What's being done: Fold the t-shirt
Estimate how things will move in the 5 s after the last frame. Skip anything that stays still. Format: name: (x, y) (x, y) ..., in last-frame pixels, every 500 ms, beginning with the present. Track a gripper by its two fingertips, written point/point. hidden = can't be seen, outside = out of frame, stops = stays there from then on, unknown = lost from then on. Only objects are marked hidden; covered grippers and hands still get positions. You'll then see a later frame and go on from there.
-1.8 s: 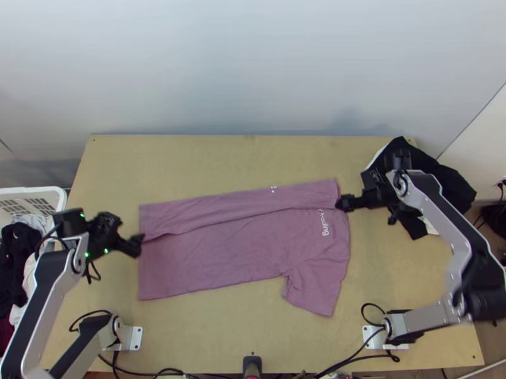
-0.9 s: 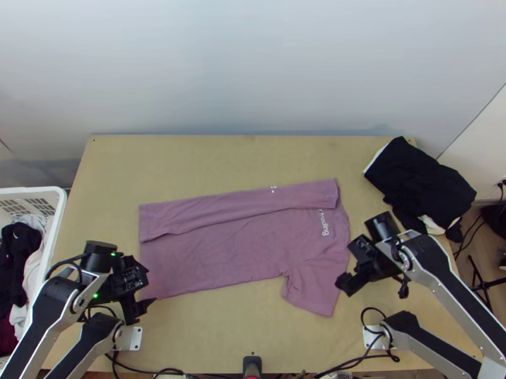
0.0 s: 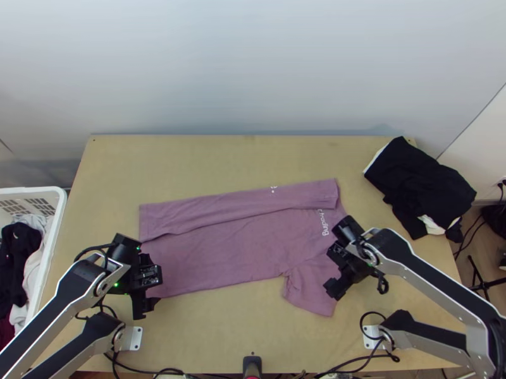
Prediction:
mauve t-shirt: (253, 241) (253, 241) (253, 241) (253, 241) (253, 241) (253, 240) (252, 237) (250, 227) (245, 218) stops
robot's left gripper: (158, 272)/(161, 300) (157, 276)/(159, 303) (156, 279)/(157, 304) (156, 285)/(157, 297) (156, 295)/(156, 298) (162, 288)/(162, 288) (158, 275)/(158, 275) (151, 246)/(151, 246) (148, 235)/(148, 235) (146, 232)/(146, 232) (148, 228)/(148, 228)
robot's right gripper: (328, 294)/(346, 275) (330, 287)/(344, 272) (330, 281)/(337, 273) (331, 278)/(332, 277) (331, 280)/(331, 280) (333, 274)/(333, 274) (341, 257)/(341, 257) (336, 227)/(336, 227) (326, 191)/(326, 191) (323, 183)/(323, 183) (323, 185)/(323, 185)

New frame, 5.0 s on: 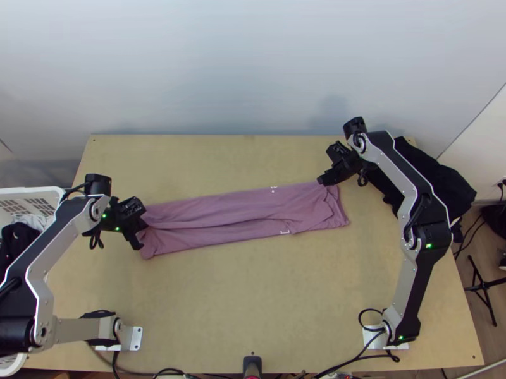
robot's left gripper: (148, 228)/(148, 228) (141, 214)/(152, 233) (120, 204)/(138, 219) (128, 218)/(147, 219) (131, 223)/(149, 219) (136, 233)/(154, 229) (140, 236)/(158, 232) (145, 236)/(160, 231) (151, 236)/(163, 230) (158, 234)/(162, 232) (155, 230)/(156, 230)
robot's right gripper: (323, 185)/(323, 185) (324, 186)/(329, 184) (327, 184)/(344, 179) (318, 189)/(318, 189) (301, 194)/(301, 194) (299, 195)/(299, 195) (296, 200)/(296, 200) (302, 205)/(302, 205) stops

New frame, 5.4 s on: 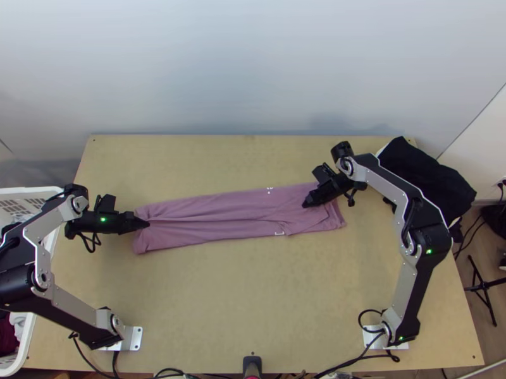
mauve t-shirt: (238, 216) (241, 214) (266, 208) (277, 209) (288, 210) (294, 210) stops
robot's left gripper: (149, 227)/(150, 227) (158, 206)/(158, 206) (221, 184)/(221, 184) (293, 188)/(294, 188) (324, 197)/(325, 197) (318, 206)/(331, 206) (305, 192)/(320, 193) (263, 203)/(270, 208) (250, 205)/(254, 208) (252, 208)/(255, 212) (253, 208)/(257, 211)
robot's right gripper: (301, 207)/(301, 207) (302, 195)/(302, 195) (325, 195)/(325, 195) (342, 216)/(342, 216) (357, 224)/(357, 224) (359, 225)/(359, 225) (360, 227)/(360, 227) (343, 215)/(343, 215) (308, 199)/(308, 199) (303, 207)/(303, 207) (344, 204)/(345, 204)

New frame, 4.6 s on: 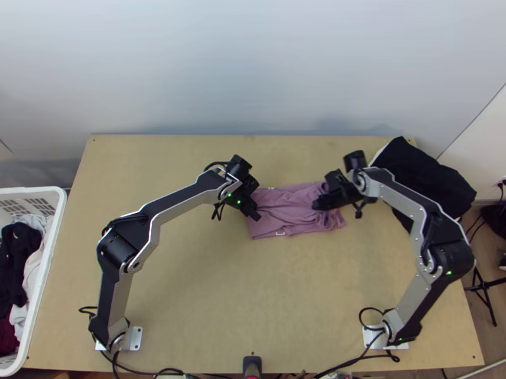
mauve t-shirt: (295, 210) (297, 209) (297, 209) (297, 209) (297, 209) (292, 206) (286, 202) (281, 199) (312, 152) (339, 114) (392, 107)
robot's left gripper: (252, 208)/(256, 212) (253, 208)/(257, 211) (254, 204)/(266, 220) (227, 193)/(240, 207) (213, 193)/(227, 206) (207, 195)/(221, 207) (199, 196)/(213, 207) (190, 195)/(205, 205) (188, 201)/(203, 212) (185, 217)/(199, 228) (185, 224)/(199, 236)
robot's right gripper: (311, 208)/(311, 208) (350, 201)/(350, 201) (340, 204)/(358, 202) (338, 204)/(353, 207) (333, 203)/(347, 206) (321, 208)/(335, 211) (303, 209)/(308, 209) (299, 187)/(301, 187) (315, 137)/(316, 138) (348, 97)/(349, 98) (398, 86)/(399, 88)

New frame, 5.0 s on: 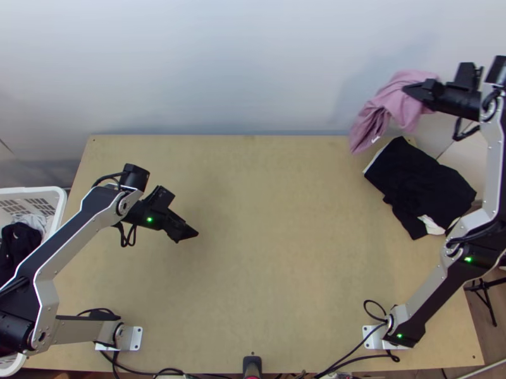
mauve t-shirt: (392, 107) (404, 122) (416, 137) (422, 145) (424, 167) (433, 176) stops
robot's left gripper: (185, 224)/(199, 236) (185, 227)/(198, 240) (185, 223)/(197, 236) (185, 224)/(197, 237) (187, 228)/(198, 242) (192, 233)/(203, 246) (192, 232)/(204, 246) (191, 230)/(203, 244) (182, 231)/(195, 246) stops
robot's right gripper: (398, 86)/(399, 88) (417, 104)/(418, 106) (428, 116)/(430, 117) (435, 132)/(436, 133) (447, 169)/(448, 171) (453, 190)/(459, 197) (466, 193)/(482, 208) (478, 162)/(483, 164) (427, 160)/(427, 160) (425, 162)/(428, 163) (411, 163)/(435, 170)

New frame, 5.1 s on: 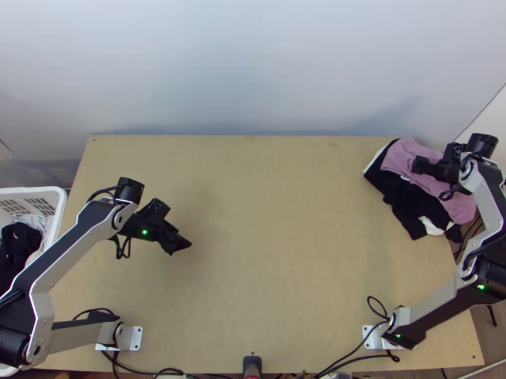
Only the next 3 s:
robot's left gripper: (178, 233)/(192, 247) (171, 226)/(187, 241) (142, 205)/(167, 220) (126, 215)/(156, 230) (123, 224)/(153, 237) (115, 225)/(146, 235) (115, 226)/(146, 235)
robot's right gripper: (410, 164)/(436, 171) (439, 142)/(471, 150) (418, 169)/(459, 174) (402, 205)/(444, 208) (386, 220)/(424, 222) (376, 226)/(412, 225) (382, 226)/(418, 227)

